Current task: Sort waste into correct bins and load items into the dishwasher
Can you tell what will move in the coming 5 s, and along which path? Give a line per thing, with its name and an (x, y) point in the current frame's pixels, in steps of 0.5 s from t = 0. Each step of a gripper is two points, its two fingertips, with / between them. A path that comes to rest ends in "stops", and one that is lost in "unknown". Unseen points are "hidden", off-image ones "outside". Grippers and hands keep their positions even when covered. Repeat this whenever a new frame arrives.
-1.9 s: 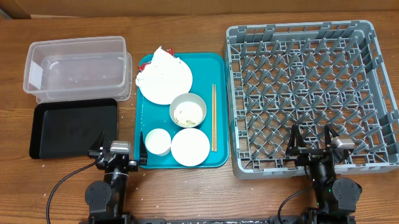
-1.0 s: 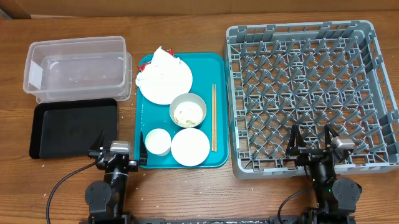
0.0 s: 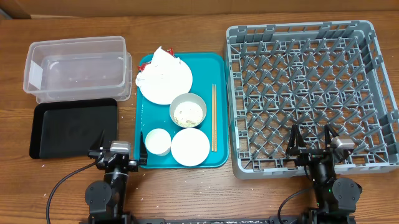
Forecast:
robot's left gripper: (106, 130)/(141, 133) (106, 131)/(141, 133) (105, 131)/(140, 133) (106, 130)/(141, 133) (101, 124)/(139, 127) (95, 116)/(134, 119) (105, 70)/(141, 76) (129, 48)/(158, 51) (156, 57)/(182, 66) (153, 62)/(176, 75) (163, 76)/(171, 80)
robot's right gripper: (294, 125)/(326, 124) (294, 125)/(326, 124) (294, 125)/(326, 124) (294, 125)/(326, 124) (296, 123)/(329, 122) (304, 119)/(341, 116) (307, 96)/(344, 97) (300, 79)/(334, 83) (293, 85)/(324, 90) stops

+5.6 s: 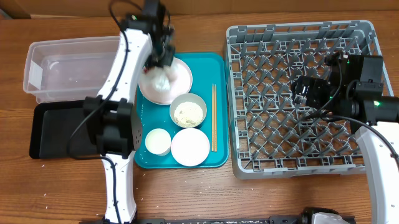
crumpled white napkin: (158, 77) (110, 66) (92, 65) (95, 70) stops
red wrapper: (150, 68) (100, 66) (77, 75) (77, 83) stops
large pale pink plate: (165, 80) (165, 80) (165, 80) (165, 80) (165, 80) (165, 80) (165, 80) (165, 78) (164, 71) stops
grey bowl: (188, 110) (188, 110) (188, 110) (188, 110) (188, 110) (188, 110) (187, 111) (185, 109) (184, 103) (185, 105) (151, 74)
white rice: (188, 114) (188, 114) (188, 114) (188, 114) (188, 114) (188, 114) (187, 114) (186, 112) (184, 106) (184, 107) (152, 77)
robot's left gripper: (162, 61)/(162, 61) (83, 51)/(83, 50) (76, 74)/(85, 49) (62, 41)/(86, 18) (122, 55)/(152, 50) (190, 97)/(208, 103) (197, 100)/(209, 103) (199, 106)/(203, 107) (199, 107)/(205, 107) (202, 111)/(202, 111) (186, 68)/(186, 68)

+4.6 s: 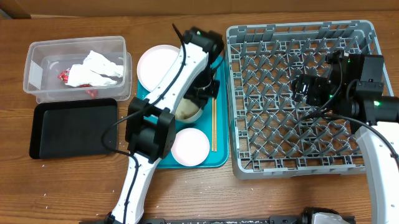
grey bowl: (185, 106) (139, 62) (108, 89) (94, 114) (76, 106) (67, 104) (65, 105) (102, 93) (152, 81) (168, 94) (184, 106)
white rice: (185, 108) (140, 65) (104, 95) (91, 125) (81, 132) (77, 136) stops
robot's left gripper: (204, 106)/(204, 106) (153, 55)/(153, 55) (103, 100)/(103, 100) (98, 108)/(98, 108) (67, 107)/(67, 107) (57, 101)/(56, 101) (56, 103)/(56, 103) (91, 89)/(91, 89) (176, 85)/(176, 85) (198, 114)/(198, 114) (185, 109)/(203, 114)

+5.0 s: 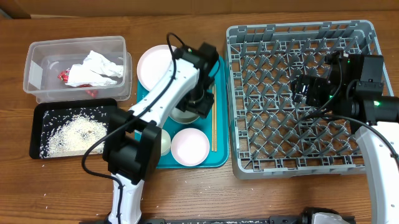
white cup: (158, 142) (158, 142) (158, 142) (158, 142) (159, 142) (165, 126) (174, 89) (175, 79) (181, 82) (191, 79) (213, 68)
small pale pink dish: (190, 147) (190, 147) (190, 147) (190, 147) (192, 147) (197, 147) (202, 147) stops
robot's left gripper: (186, 111)/(203, 116) (171, 89)/(190, 90) (160, 90)/(173, 89) (138, 135)/(153, 131) (144, 152)/(157, 148) (152, 149)/(153, 149) (163, 88)/(163, 88) (166, 83)/(167, 83) (179, 91)/(179, 90) (178, 92)/(180, 89) (177, 93)/(180, 87)
robot's right gripper: (292, 86)/(323, 90) (286, 81)/(315, 85) (251, 78)/(280, 80) (255, 75)/(285, 78) (255, 76)/(285, 79) (246, 76)/(275, 77) (207, 85)/(220, 74) (199, 95)/(198, 71) (189, 98)/(186, 76) (188, 95)/(186, 79) (225, 62)/(229, 52)

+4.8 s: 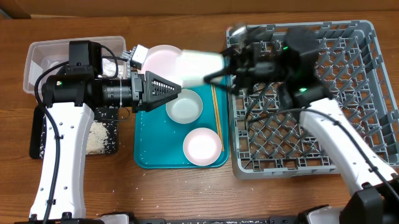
grey bowl: (184, 106) (184, 106) (184, 106) (184, 106) (184, 106) (184, 106) (184, 106) (185, 104) (198, 70) (265, 20) (278, 16)
white cup: (201, 68) (235, 67) (249, 112) (257, 151) (256, 157) stops
robot's left gripper: (178, 93)/(180, 88) (158, 88)/(169, 83) (133, 81)/(147, 75) (138, 88)/(150, 83) (137, 88)/(151, 82) (135, 77)/(152, 72) (110, 68)/(142, 61) (90, 67)/(124, 60) stops
robot's right gripper: (204, 79)/(203, 65) (234, 73)/(245, 75) (250, 127)/(270, 129) (251, 144)/(272, 148) (244, 148)/(272, 152) (217, 88)/(242, 90) (199, 92)/(215, 92) (201, 104)/(202, 104) (217, 75)/(217, 75) (301, 20)/(301, 20) (289, 28)/(289, 28)

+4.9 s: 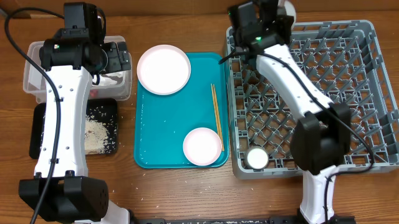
grey bowl: (281, 15) (268, 23) (262, 27) (261, 27) (261, 30) (253, 35) (245, 41) (242, 51) stops
robot's right gripper: (292, 23)/(292, 23) (279, 31)/(279, 31) (272, 32)/(273, 32) (273, 28)/(273, 28) (272, 32)/(272, 32) (258, 39)/(265, 36) (241, 43)/(253, 38) (208, 47)/(226, 39) (186, 77)/(211, 64) (187, 122)/(207, 115) (206, 143)/(220, 135)

